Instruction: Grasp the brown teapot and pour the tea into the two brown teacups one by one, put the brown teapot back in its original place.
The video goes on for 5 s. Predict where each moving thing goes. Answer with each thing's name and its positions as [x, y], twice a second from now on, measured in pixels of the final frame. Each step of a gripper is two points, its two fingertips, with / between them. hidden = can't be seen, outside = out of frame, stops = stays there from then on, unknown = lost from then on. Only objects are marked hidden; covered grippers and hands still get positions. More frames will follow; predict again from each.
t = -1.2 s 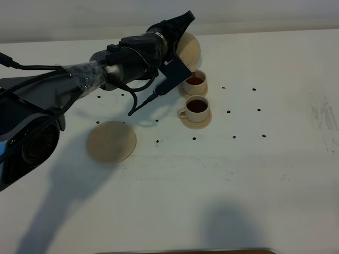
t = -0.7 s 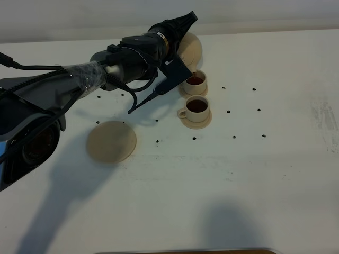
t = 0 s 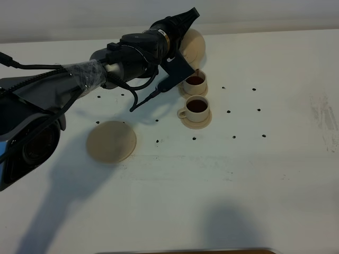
brown teapot: [188, 48] [188, 48] [189, 48] [189, 46] [187, 48] [174, 56] [156, 74] [151, 95] [137, 89] [104, 118] [108, 131]
black robot gripper: [175, 39]/[170, 36] [175, 39]/[170, 36] [176, 39]/[171, 36] [174, 40]/[169, 38] [170, 47]/[165, 44] [155, 63]/[150, 59] [137, 87]/[132, 82] [130, 105]/[125, 100] [116, 104]/[110, 99] [87, 137]/[80, 133] [97, 157]/[91, 154]

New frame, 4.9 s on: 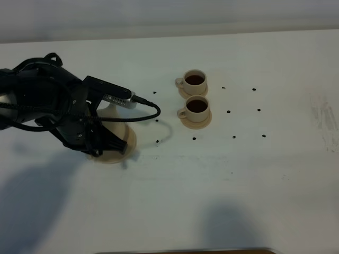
black robot gripper: [97, 156]/[90, 153] [100, 159]/[93, 157] [102, 161]/[95, 160] [99, 162]/[83, 159] [67, 186]/[29, 176] outside outside outside outside outside outside

